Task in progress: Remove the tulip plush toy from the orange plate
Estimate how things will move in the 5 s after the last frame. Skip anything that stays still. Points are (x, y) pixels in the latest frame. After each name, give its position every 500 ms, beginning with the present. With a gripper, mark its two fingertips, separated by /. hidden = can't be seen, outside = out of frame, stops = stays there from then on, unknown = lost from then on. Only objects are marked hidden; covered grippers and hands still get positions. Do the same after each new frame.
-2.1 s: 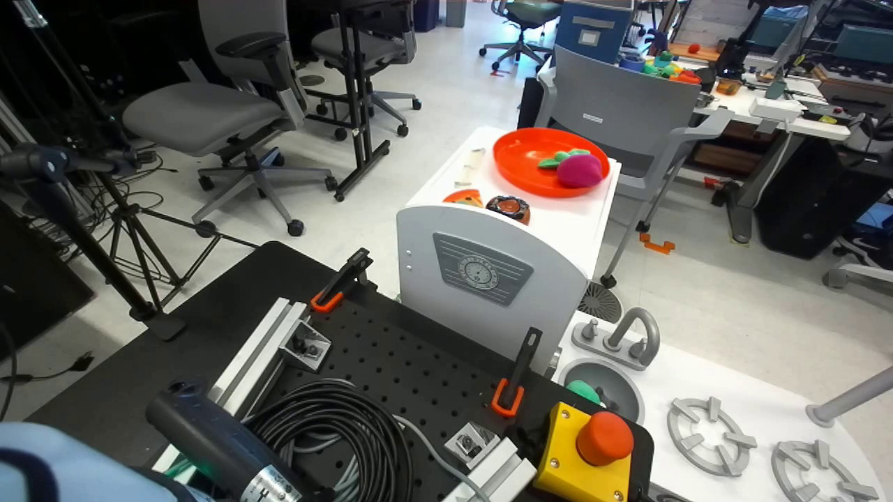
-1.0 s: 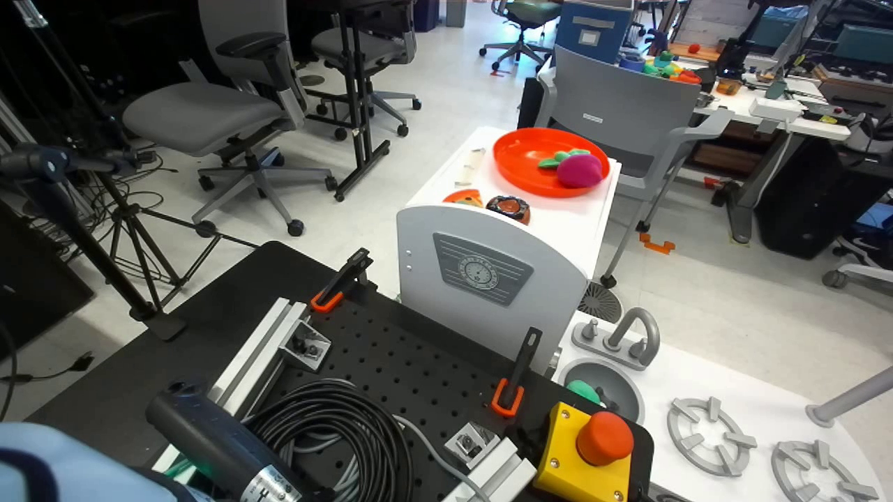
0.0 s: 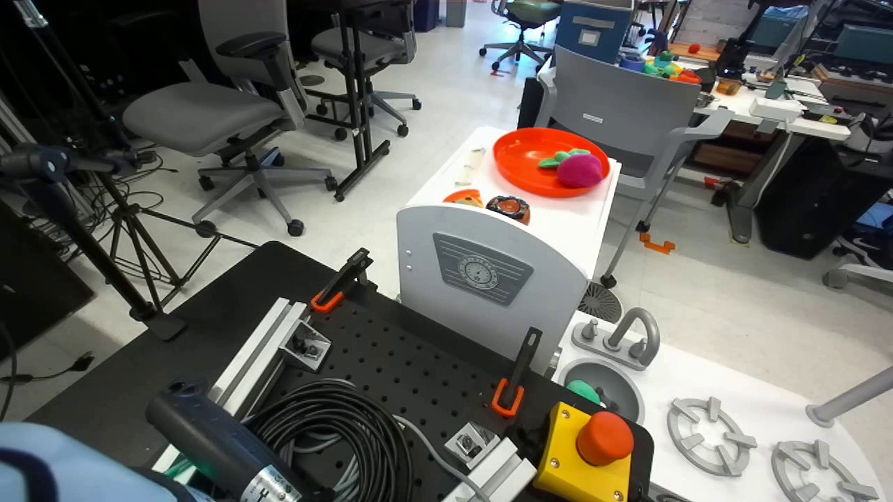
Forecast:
gripper: outside outside (707, 4)/outside (699, 12)/(617, 3) (701, 17)/(616, 13) (701, 19)/(616, 14) (697, 25)/(614, 19) (683, 52)/(605, 44) (667, 81)/(596, 71) (664, 87)/(598, 75) (658, 85)/(598, 71)

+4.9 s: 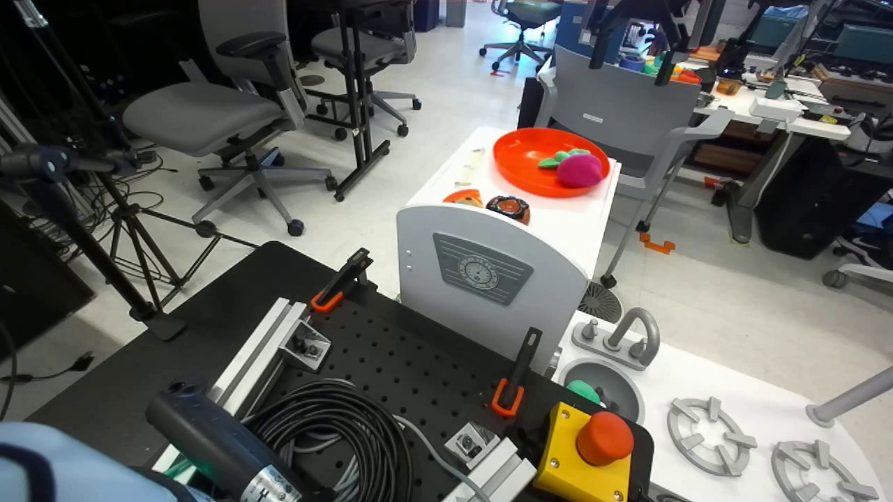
gripper: (658, 86)/(598, 72) (652, 84)/(595, 69) (627, 87)/(574, 73) (621, 110)/(570, 94) (623, 122)/(572, 106) (617, 131)/(566, 113) (618, 137)/(567, 118) (633, 132)/(585, 113) (634, 133)/(585, 113) (633, 134)/(585, 114) (625, 139)/(579, 120)

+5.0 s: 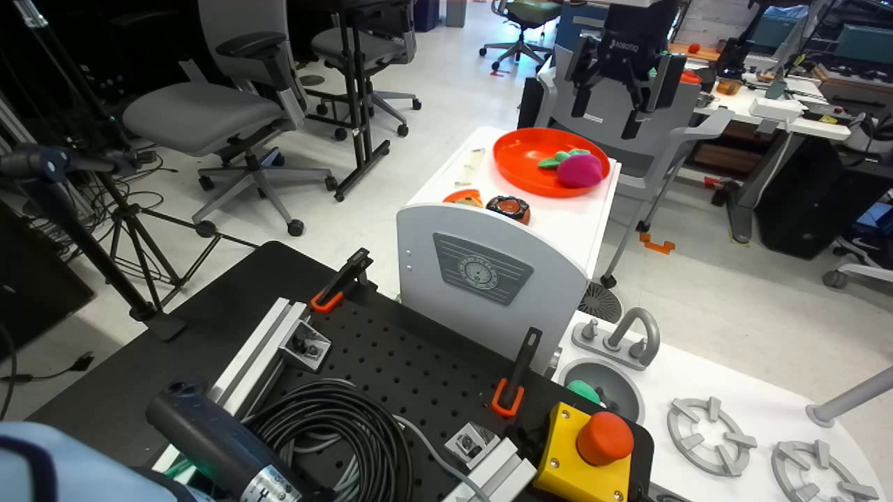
gripper: (625, 139)/(579, 120) (618, 146)/(573, 127) (603, 147)/(561, 130) (610, 152)/(566, 136) (605, 156)/(563, 140) (592, 159)/(568, 149) (579, 156)/(579, 156) (582, 157)/(577, 155) (596, 159)/(567, 147) (602, 161)/(561, 144) (600, 166)/(559, 148)

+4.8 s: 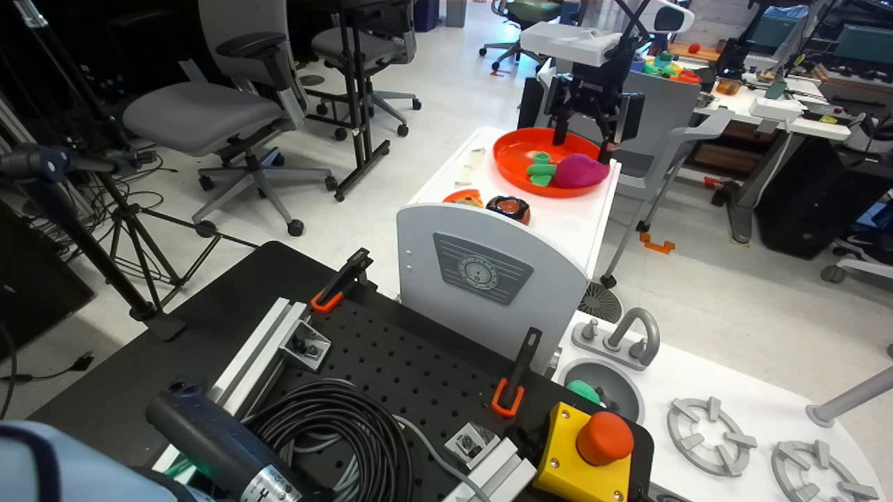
purple plush toy with green leaves: (569, 170) (566, 170) (563, 170) (561, 170) (559, 170) (556, 170) (549, 169) (544, 169) stops
gripper: (600, 165)/(559, 147) (600, 166)/(559, 148) (593, 173)/(553, 154) (591, 175)/(551, 155) (590, 174)/(551, 154) (586, 177)/(548, 155) (577, 180)/(550, 164) (568, 178)/(557, 172) (579, 178)/(549, 160) (582, 167)/(547, 143) (580, 166)/(545, 142)

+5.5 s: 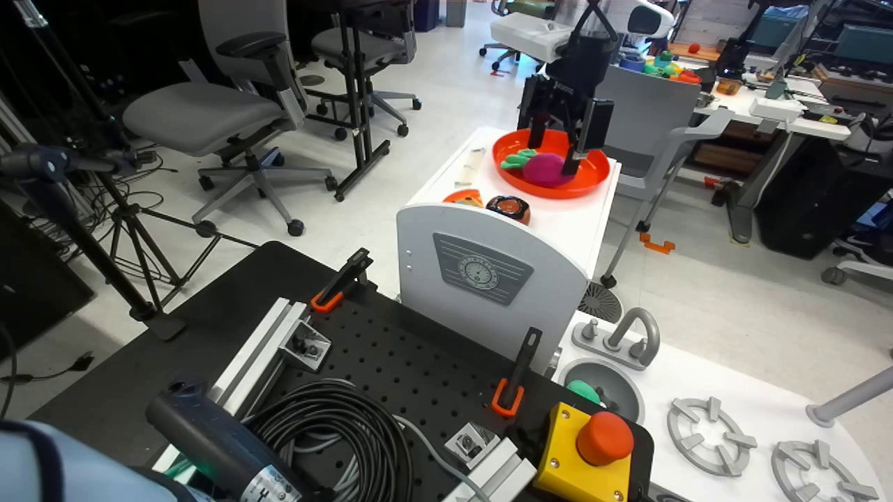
purple plush toy with green leaves: (540, 167) (535, 165) (535, 163) (538, 161) (547, 152) (570, 142) (592, 150) (607, 175) (621, 198) (657, 212) (688, 201)
gripper: (567, 174)/(535, 151) (553, 180)/(530, 162) (544, 175)/(537, 170) (544, 171)/(540, 168) (553, 160)/(550, 156) (577, 152)/(574, 147) (598, 159)/(596, 153) (611, 185)/(610, 179) (623, 211)/(621, 204) (666, 222)/(660, 217) (700, 206)/(690, 201)

